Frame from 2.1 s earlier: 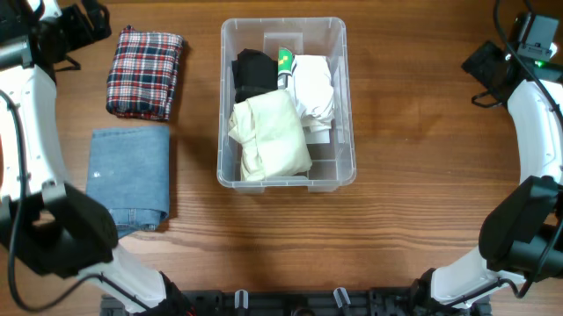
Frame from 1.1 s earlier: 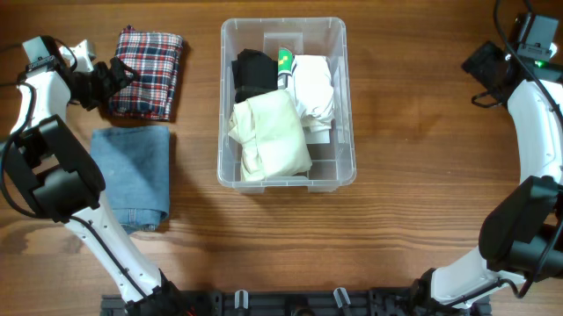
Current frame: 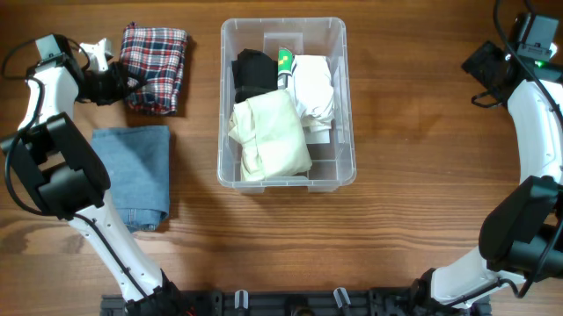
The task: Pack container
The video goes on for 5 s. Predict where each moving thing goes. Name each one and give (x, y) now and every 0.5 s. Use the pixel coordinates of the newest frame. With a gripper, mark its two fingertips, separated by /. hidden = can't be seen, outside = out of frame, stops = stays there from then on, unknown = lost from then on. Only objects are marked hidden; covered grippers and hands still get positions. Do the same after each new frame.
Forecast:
folded plaid cloth: (154, 69) (137, 12) (283, 44) (315, 76) (313, 82) (313, 83) (312, 84) (310, 85) (309, 83) (310, 85) (293, 90)
clear plastic bin: (286, 104) (286, 104) (286, 104) (286, 104) (286, 104) (286, 104) (286, 104) (286, 104) (286, 104) (286, 104) (262, 107)
robot's left gripper: (144, 82)/(146, 81) (127, 13)/(129, 12) (271, 51)/(275, 49) (306, 82)/(310, 80) (297, 83)/(327, 69) (295, 57)/(314, 53) (299, 84)/(299, 84) (280, 103)/(280, 103) (283, 61)/(283, 61) (308, 96)/(308, 96) (286, 101)/(286, 101)

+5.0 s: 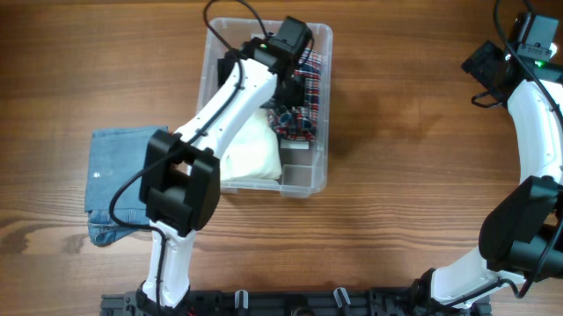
folded plaid cloth: (293, 90) (288, 87) (285, 85) (285, 85) (285, 85) (297, 82) (316, 76) stops
clear plastic bin: (262, 107) (258, 106) (256, 105) (256, 105) (256, 105) (271, 103) (296, 98) stops
robot's left gripper: (286, 101)/(286, 101) (245, 71)/(260, 71) (163, 76)/(192, 75) (181, 79)/(206, 79) (190, 88)/(205, 88) (210, 89)/(211, 88) (235, 82)/(246, 81) (142, 94)/(182, 82) (103, 133)/(147, 111) (128, 199)/(170, 172) (142, 209)/(167, 170)

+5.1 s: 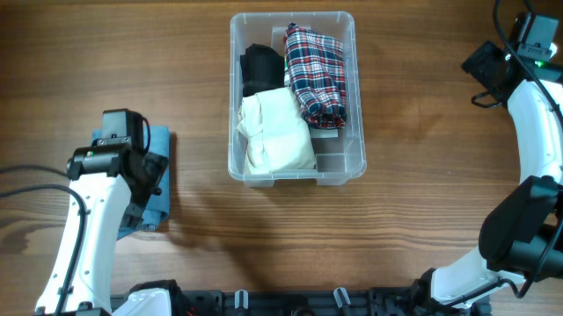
folded blue jeans: (128, 182) (128, 164) (128, 146) (136, 127) (142, 119) (142, 119) (142, 119) (142, 119) (142, 119) (149, 115) (154, 111)
robot's left gripper: (136, 214)/(155, 173) (117, 200)/(117, 200) (134, 197)/(134, 197) (140, 139)/(140, 139) (155, 120)/(158, 111) (77, 151)/(100, 118) (91, 146)/(115, 116) (107, 147)/(125, 120) (112, 145)/(128, 119) (121, 135)/(132, 113) (139, 128)/(139, 127)

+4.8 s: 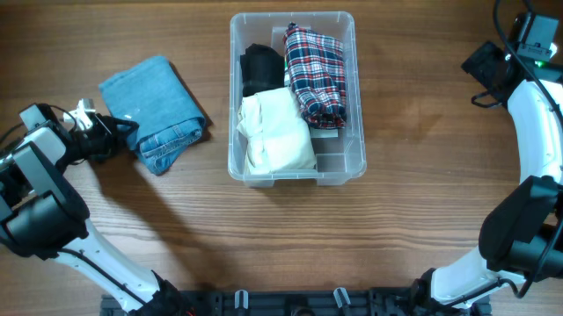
folded blue jeans: (154, 112) (154, 108) (200, 57) (323, 97) (321, 100) (324, 117) (322, 117) (317, 116) stops
robot's left gripper: (137, 131)/(139, 126) (134, 114)/(135, 113) (185, 63)/(186, 63) (315, 96)/(316, 96) (317, 98)/(321, 97) (295, 89)/(320, 83) (358, 89)/(358, 89) (329, 99)/(329, 99) (314, 97)/(314, 97) (291, 104)/(291, 104) (302, 132)/(302, 132)

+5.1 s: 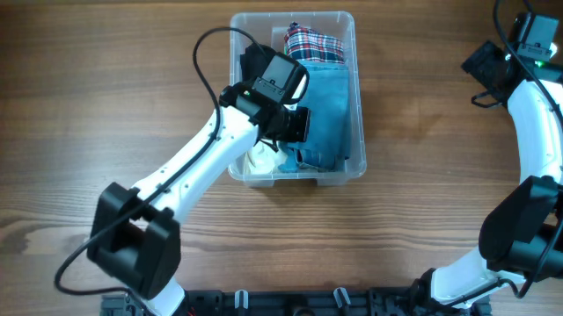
robot's left gripper: (298, 129)/(298, 129) (299, 68)/(299, 68) (279, 74)/(293, 75) (237, 77)/(286, 80) (245, 86)/(292, 95) (228, 122)/(271, 133) (183, 155)/(224, 163) (177, 158)/(219, 169) (166, 163)/(209, 170) (158, 166)/(202, 169) (158, 166)/(202, 169)

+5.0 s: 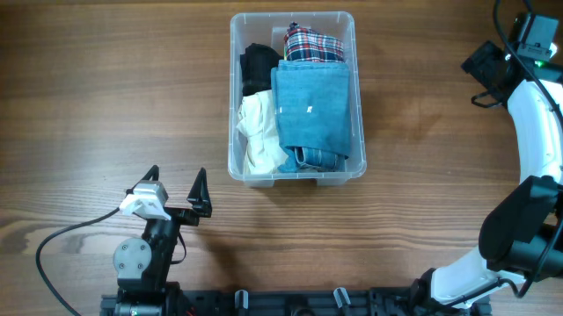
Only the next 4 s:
robot's right gripper: (477, 63)/(511, 93) (477, 63)/(512, 93) (524, 29)/outside (472, 128)/(512, 160) (432, 145)/(483, 152) (420, 153)/(469, 154) (404, 162)/(454, 158) stops

